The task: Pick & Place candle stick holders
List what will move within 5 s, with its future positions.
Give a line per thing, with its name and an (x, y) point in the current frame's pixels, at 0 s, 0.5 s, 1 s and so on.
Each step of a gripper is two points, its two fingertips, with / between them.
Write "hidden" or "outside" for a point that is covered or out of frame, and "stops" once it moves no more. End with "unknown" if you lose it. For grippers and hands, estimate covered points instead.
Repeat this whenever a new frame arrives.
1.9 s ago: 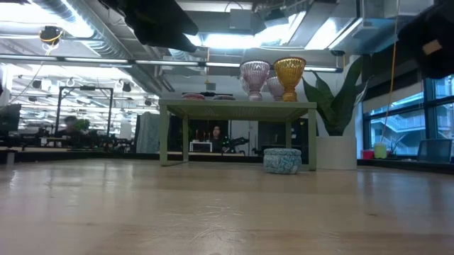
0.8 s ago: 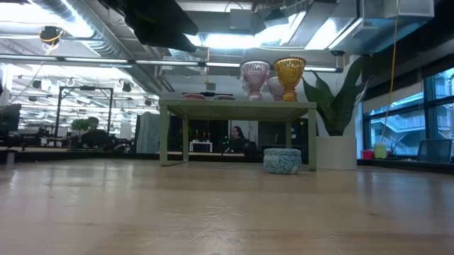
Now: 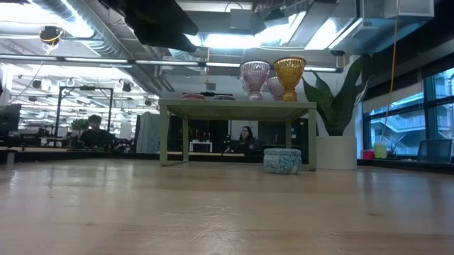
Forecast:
dark blue patterned candle holder: hidden hidden hidden (396, 119) (270, 55) (248, 26) (234, 17) (235, 28) (249, 31) (258, 33) (251, 31)
robot's left gripper: (194, 49)/(196, 33) (195, 49)/(196, 33) (195, 49)/(196, 32) (195, 48)/(195, 31) (192, 52)/(191, 40) (160, 85)/(158, 79) (155, 89)/(151, 82) (160, 85)/(162, 77) (168, 86)/(180, 66) (201, 51)/(212, 16) (228, 44)/(239, 9)
robot's right gripper: outside outside outside (411, 133)/(351, 140) (258, 57)/(251, 72) (224, 11)/(230, 30) (215, 19)/(221, 34) (213, 25)/(217, 41) (241, 22)/(238, 45) (247, 37)/(245, 47) (238, 33)/(236, 42)

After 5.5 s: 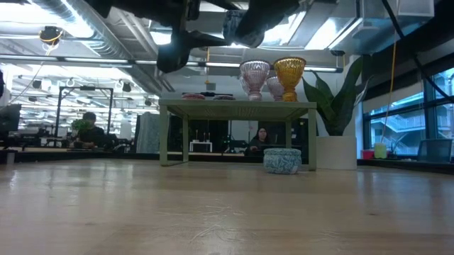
dark blue patterned candle holder: (244, 28) (245, 30) (245, 31) (238, 72) (216, 154) (180, 161) (180, 161) (180, 161) (181, 160) (183, 135) (186, 110)
robot's left gripper: (231, 41)/(238, 12) (231, 40)/(238, 16) (231, 42)/(237, 18) (230, 43)/(237, 19) (218, 67)/(224, 48) (201, 115)/(198, 102) (191, 135)/(186, 127) (185, 160)/(180, 159) (187, 160)/(184, 158) (202, 116)/(201, 106) (198, 65)/(199, 64)
robot's right gripper: (237, 35)/(235, 43) (236, 34)/(232, 41) (242, 40)/(237, 47) (258, 53)/(254, 60) (281, 62)/(275, 71) (288, 58)/(282, 68) (289, 57)/(282, 68) (323, 107)/(301, 113) (326, 146)/(298, 149) (316, 145)/(294, 147) (320, 144)/(297, 148)

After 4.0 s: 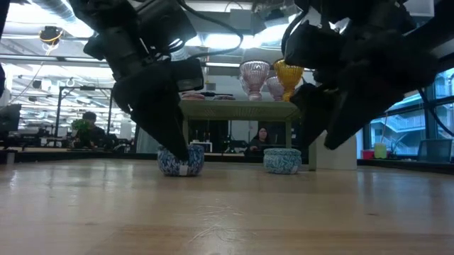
dark blue patterned candle holder: (181, 160) (183, 135) (186, 110) (188, 84) (199, 84) (211, 89) (221, 91) (223, 92) stops
robot's left gripper: (187, 160)/(184, 158) (202, 116)/(201, 106) (198, 65)/(199, 64) (188, 85)/(193, 85) (190, 90)/(199, 87) (212, 87)/(222, 83) (221, 92)/(229, 87) (222, 94)/(231, 90) (225, 90)/(233, 86) (219, 54)/(225, 44) (202, 28)/(206, 8)
robot's right gripper: (326, 146)/(298, 149) (316, 145)/(294, 147) (320, 144)/(297, 148) (320, 144)/(297, 147) (312, 138)/(290, 143) (312, 138)/(291, 143) (312, 138)/(291, 143) (298, 124)/(278, 134) (292, 120)/(276, 132) (281, 131)/(274, 130) (278, 135)/(287, 139)

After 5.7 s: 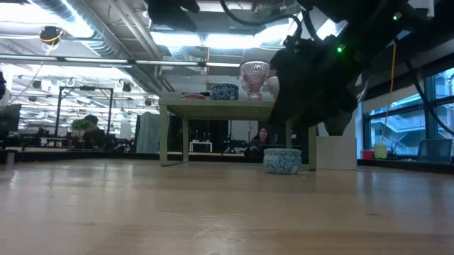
light teal patterned candle holder: (282, 161) (282, 161) (284, 160) (285, 161) (283, 160) (275, 159) (244, 127) (227, 101) (225, 94) (224, 89) (223, 85)
robot's left gripper: (195, 30)/(196, 13) (195, 30)/(197, 11) (195, 30)/(197, 11) (195, 30)/(197, 11) (195, 30)/(197, 11) (186, 28)/(186, 7) (164, 87)/(170, 64) (191, 101)/(209, 71) (205, 99)/(221, 70) (209, 94)/(221, 72) (210, 93)/(222, 71)
robot's right gripper: (268, 125)/(291, 130) (259, 135)/(285, 139) (261, 150)/(288, 151) (262, 155)/(288, 156) (264, 157)/(287, 160) (256, 153)/(279, 157) (228, 123)/(245, 127) (210, 88)/(225, 91) (208, 82)/(223, 85) (207, 77)/(223, 79) (204, 75)/(222, 79)

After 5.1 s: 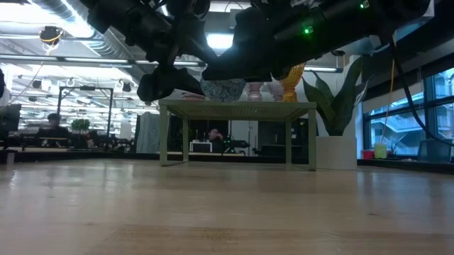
light teal patterned candle holder: (223, 84) (223, 78) (224, 73) (207, 65) (183, 68) (188, 86) (188, 89) (189, 93) stops
robot's left gripper: (210, 93)/(222, 71) (210, 93)/(221, 72) (213, 92)/(223, 72) (209, 53)/(215, 30) (172, 71)/(181, 57) (181, 95)/(191, 83) (178, 100)/(190, 88) (181, 97)/(193, 80) (180, 75)/(188, 58) (191, 64)/(194, 52) (213, 62)/(213, 62)
robot's right gripper: (204, 75)/(222, 79) (209, 69)/(228, 71) (229, 50)/(251, 48) (256, 18)/(278, 15) (255, 24)/(275, 21) (249, 29)/(268, 26) (249, 29)/(269, 26) (249, 29)/(269, 26) (250, 30)/(269, 26) (246, 37)/(259, 36) (270, 32)/(271, 32)

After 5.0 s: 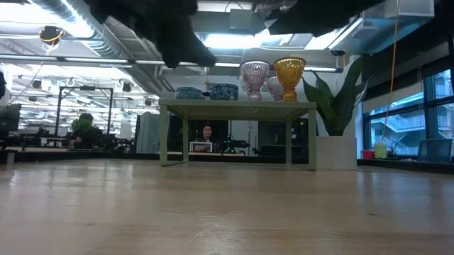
robot's left gripper: (213, 62)/(213, 62) (227, 78)/(227, 78) (228, 88)/(228, 88) (227, 90)/(227, 90) (207, 14)/(207, 14) outside (127, 8)/(127, 8) (110, 3)/(109, 3) (105, 6)/(105, 6) (108, 17)/(108, 17) (109, 29)/(109, 29)
robot's right gripper: (270, 32)/(271, 32) (292, 59)/(293, 59) (291, 61)/(292, 61) (291, 63)/(291, 63) (295, 41)/(295, 41) (328, 26)/(328, 26) (346, 31)/(345, 32) (354, 39)/(354, 39) (358, 50)/(357, 50) (361, 51)/(360, 51) (360, 54)/(360, 55)

